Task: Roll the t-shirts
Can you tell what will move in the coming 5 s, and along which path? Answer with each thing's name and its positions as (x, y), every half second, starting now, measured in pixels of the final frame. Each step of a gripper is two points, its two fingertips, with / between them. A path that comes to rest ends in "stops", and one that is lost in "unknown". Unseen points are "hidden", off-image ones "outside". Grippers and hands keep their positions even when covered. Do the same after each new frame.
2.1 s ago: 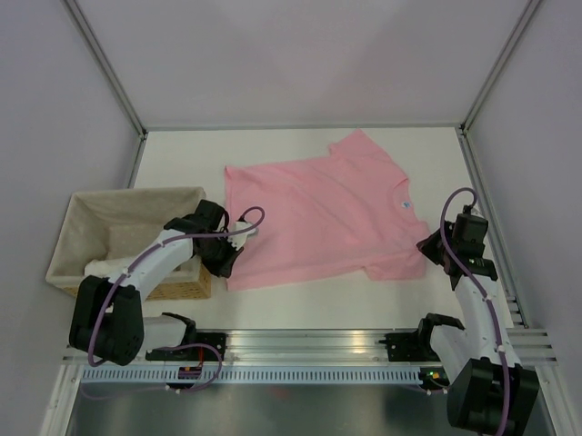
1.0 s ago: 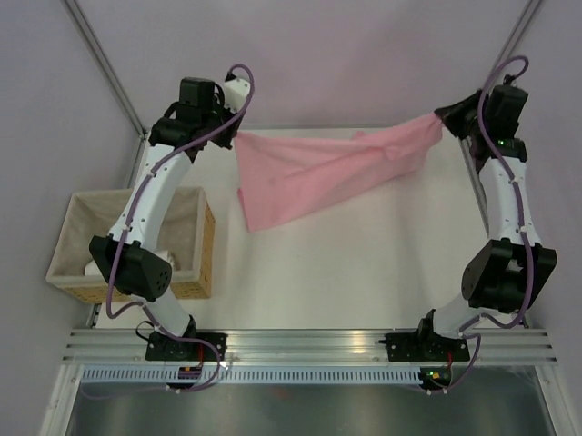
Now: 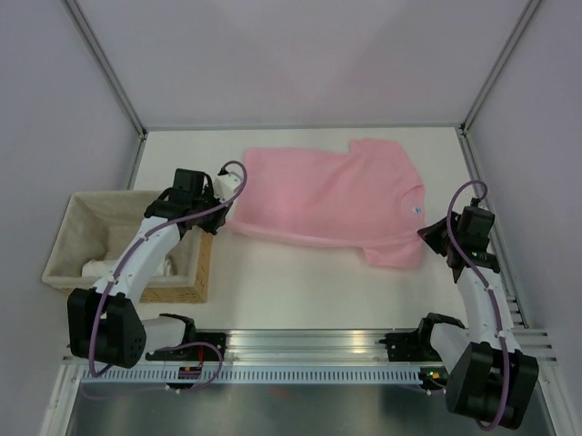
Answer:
pink t-shirt: (336, 199) (330, 220) (330, 216) (331, 212) (333, 211) (335, 209) (337, 207) stops
robot's left gripper: (224, 223)/(224, 223) (224, 222)/(224, 222) (225, 218)/(225, 218) (227, 216)/(227, 216) (227, 244)/(227, 244) (232, 230)/(232, 230) (235, 219)/(235, 219) (231, 203)/(239, 208) (245, 237)/(252, 245) (244, 246)/(247, 251) (244, 244)/(248, 249)
robot's right gripper: (419, 231)/(419, 231) (412, 255)/(412, 255) (413, 243)/(413, 243) (414, 232)/(414, 232) (413, 231)/(413, 231) (418, 226)/(418, 226) (421, 219)/(421, 219) (420, 210)/(429, 218) (417, 219)/(427, 226) (420, 222)/(420, 222) (420, 221)/(424, 225)

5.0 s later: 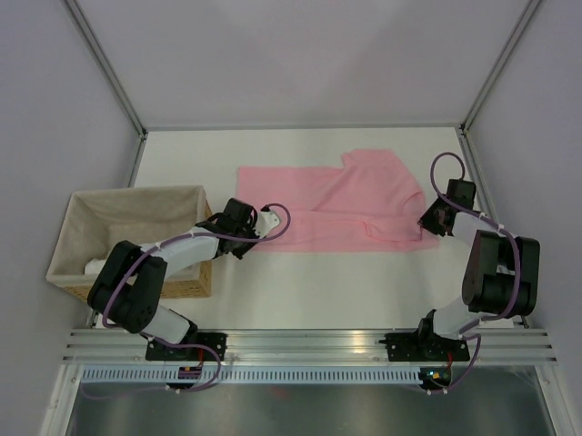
pink t-shirt: (339, 204) (339, 204) (339, 205) (337, 219) (333, 233) (332, 233) (332, 233) (332, 233) (332, 233) (328, 240) (327, 245)
robot's left gripper: (244, 244)/(248, 249) (239, 246)/(244, 256) (244, 247)/(244, 247) (240, 270)/(240, 270) (239, 251)/(245, 263) (236, 193)/(246, 199) (223, 200)/(234, 205) (235, 201)/(235, 201) (235, 193)/(235, 193) (232, 203)/(232, 203) (230, 211)/(230, 211)
robot's right gripper: (420, 222)/(423, 224) (433, 224)/(441, 230) (432, 246)/(432, 246) (435, 255)/(435, 255) (445, 228)/(456, 243) (405, 156)/(420, 164) (373, 170)/(386, 172) (381, 177)/(381, 177) (387, 169)/(387, 169) (400, 198)/(400, 198) (402, 228)/(402, 228)

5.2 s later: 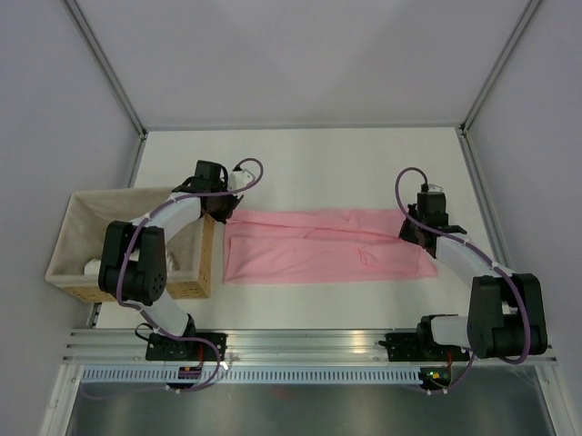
robot's left gripper: (230, 215)/(230, 215) (227, 223)/(234, 231) (233, 211)/(240, 219) (235, 228)/(235, 228) (234, 225)/(234, 225) (232, 235)/(235, 240) (240, 214)/(243, 218) (235, 236)/(238, 239) (234, 228)/(237, 233) (235, 225)/(239, 230) (234, 232)/(238, 237)
robot's right gripper: (403, 232)/(403, 232) (403, 235)/(403, 235) (402, 236)/(402, 236) (403, 234)/(403, 234) (407, 228)/(407, 228) (402, 227)/(414, 231) (345, 201)/(345, 201) (336, 227)/(336, 227) (341, 224)/(341, 224) (376, 213)/(376, 213) (396, 231)/(396, 231)

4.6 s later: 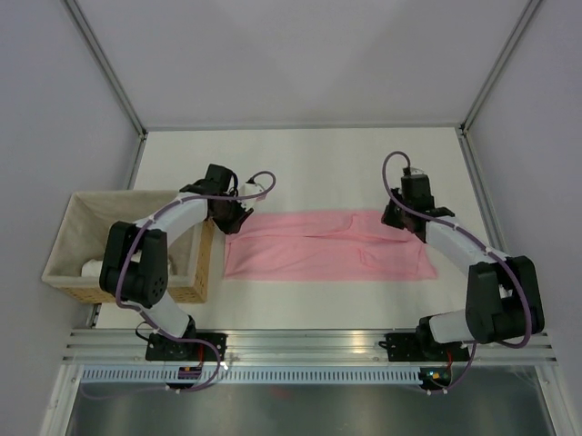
pink t-shirt: (328, 246) (330, 243) (330, 242) (325, 233) (321, 225) (318, 227) (315, 230) (314, 231) (315, 231) (322, 233) (323, 233)
robot's left gripper: (235, 226)/(239, 231) (234, 232)/(238, 236) (237, 219)/(241, 224) (236, 226)/(240, 230) (261, 264)/(263, 269) (284, 289)/(284, 296) (277, 286)/(277, 294) (260, 272)/(262, 280) (255, 278)/(257, 286) (255, 278)/(257, 286) (245, 265)/(247, 275)
robot's right gripper: (381, 217)/(381, 217) (397, 231)/(397, 231) (415, 214)/(415, 214) (404, 239)/(404, 239) (379, 174)/(379, 174) (340, 158)/(340, 158) (344, 148)/(348, 149) (345, 235)/(359, 237) (332, 292)/(337, 293) (353, 292)/(353, 292) (343, 247)/(365, 246)

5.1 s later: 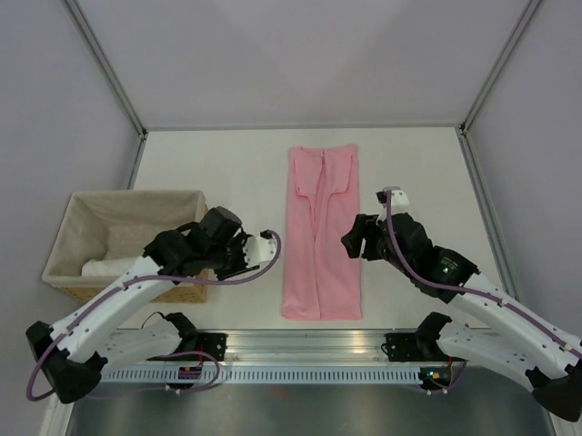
pink t-shirt: (323, 233) (323, 233) (323, 233) (323, 233) (323, 233) (323, 230) (324, 224) (324, 219) (324, 215) stops
robot's left gripper: (241, 260)/(243, 270) (262, 274)/(257, 298) (291, 303)/(278, 320) (290, 309)/(279, 324) (291, 311)/(285, 319) (289, 310)/(289, 310) (292, 292)/(292, 292) (291, 281)/(291, 281) (290, 272)/(290, 272) (293, 268)/(293, 268) (294, 266)/(294, 266)
robot's right gripper: (342, 239)/(363, 236) (336, 236)/(356, 219) (366, 305)/(361, 288) (360, 324)/(353, 310) (353, 317)/(351, 314) (352, 315)/(352, 315) (350, 298)/(350, 298) (352, 286)/(352, 286) (352, 276)/(352, 276) (351, 268)/(354, 260) (347, 254)/(354, 251)

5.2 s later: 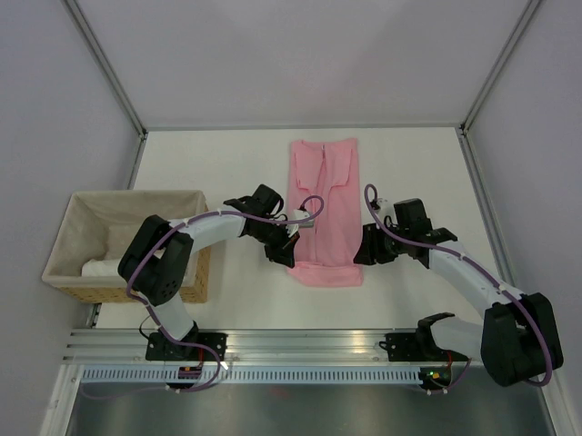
robot's left gripper: (294, 266)/(294, 266) (293, 280)/(293, 280) (293, 283)/(293, 283) (296, 268)/(296, 268) (299, 254)/(299, 254) (295, 236)/(299, 239) (285, 265)/(286, 271) (293, 262)/(295, 268) (291, 249)/(296, 261) (296, 253)/(299, 264) (302, 259)/(302, 260)
robot's right gripper: (354, 260)/(362, 258) (350, 266)/(358, 265) (352, 271)/(352, 271) (355, 268)/(355, 268) (355, 267)/(355, 267) (356, 265)/(356, 265) (355, 265)/(358, 265) (334, 240)/(341, 237) (327, 250)/(334, 246) (346, 263)/(357, 262) (350, 269)/(352, 269)

